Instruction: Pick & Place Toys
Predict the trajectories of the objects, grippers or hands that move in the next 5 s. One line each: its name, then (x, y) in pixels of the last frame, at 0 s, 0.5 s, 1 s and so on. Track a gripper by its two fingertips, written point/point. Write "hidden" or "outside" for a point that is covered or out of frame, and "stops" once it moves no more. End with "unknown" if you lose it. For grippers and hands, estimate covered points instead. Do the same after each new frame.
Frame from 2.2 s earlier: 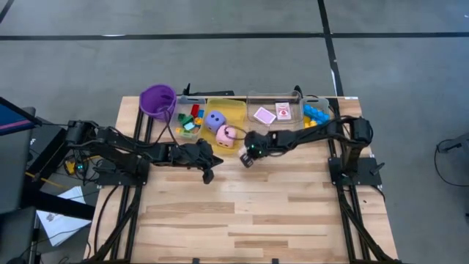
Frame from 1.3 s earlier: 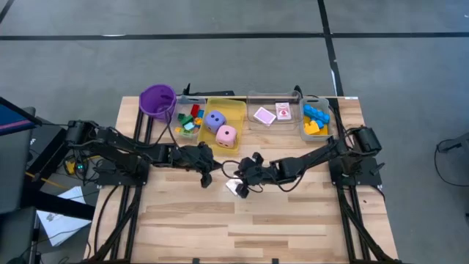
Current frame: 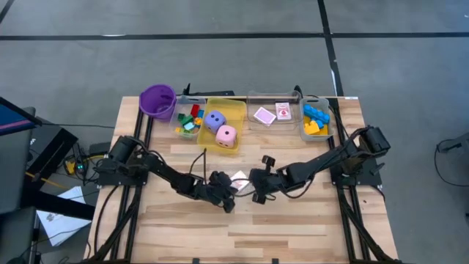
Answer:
robot's left gripper: (235, 191)/(235, 191) (234, 192)/(234, 192) (234, 191)/(234, 191) (234, 191)/(234, 191) (233, 191)/(233, 191) (227, 188)/(227, 188) stops
robot's right gripper: (251, 177)/(251, 177) (249, 177)/(249, 177) (248, 177)/(248, 177) (246, 181)/(246, 181) (241, 182)/(241, 182) (244, 197)/(244, 197) (242, 194)/(242, 194) stops

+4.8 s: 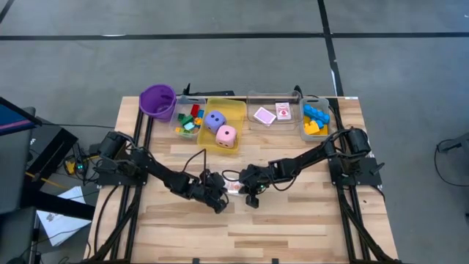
robot's left gripper: (225, 190)/(225, 190) (225, 192)/(225, 192) (225, 195)/(225, 195) (225, 195)/(225, 195) (225, 193)/(225, 193) (225, 192)/(225, 192) (223, 191)/(223, 191) (218, 183)/(218, 185) (217, 178)/(218, 184) stops
robot's right gripper: (241, 193)/(241, 193) (241, 192)/(241, 192) (241, 190)/(241, 190) (241, 191)/(241, 191) (241, 192)/(241, 192) (241, 193)/(241, 193) (246, 190)/(246, 190) (264, 183)/(265, 180) (264, 189)/(266, 176) (265, 181)/(269, 168) (261, 191)/(263, 174)

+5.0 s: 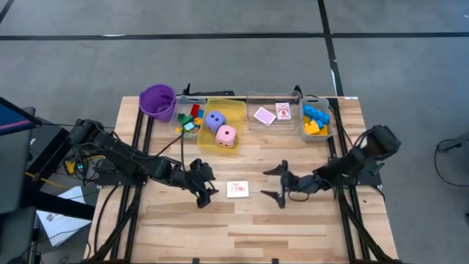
red and white playing card box: (237, 189) (237, 189) (237, 189) (238, 187) (240, 183) (253, 158) (267, 133) (278, 113) stops
robot's left gripper: (216, 179)/(218, 191) (215, 180)/(218, 192) (214, 180)/(217, 192) (214, 180)/(217, 192) (215, 179)/(217, 191) (205, 144)/(210, 157) (202, 141)/(208, 154) (202, 142)/(208, 154) (204, 155)/(208, 167) (191, 162)/(190, 177) (190, 166)/(191, 179)
robot's right gripper: (261, 191)/(263, 174) (246, 200)/(247, 182) (242, 197)/(243, 180) (241, 198)/(242, 182) (240, 191)/(243, 178) (261, 147)/(271, 137) (274, 117)/(288, 110) (267, 122)/(281, 113) (257, 171)/(264, 154) (288, 177)/(290, 158) (295, 183)/(295, 162)

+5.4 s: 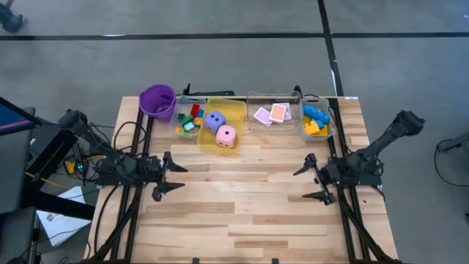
robot's left gripper: (188, 172)/(185, 185) (185, 177)/(180, 190) (183, 165)/(179, 178) (183, 162)/(180, 175) stops
robot's right gripper: (302, 196)/(293, 175) (299, 192)/(289, 174) (294, 181)/(286, 163) (293, 175)/(285, 159) (291, 174)/(286, 158) stops

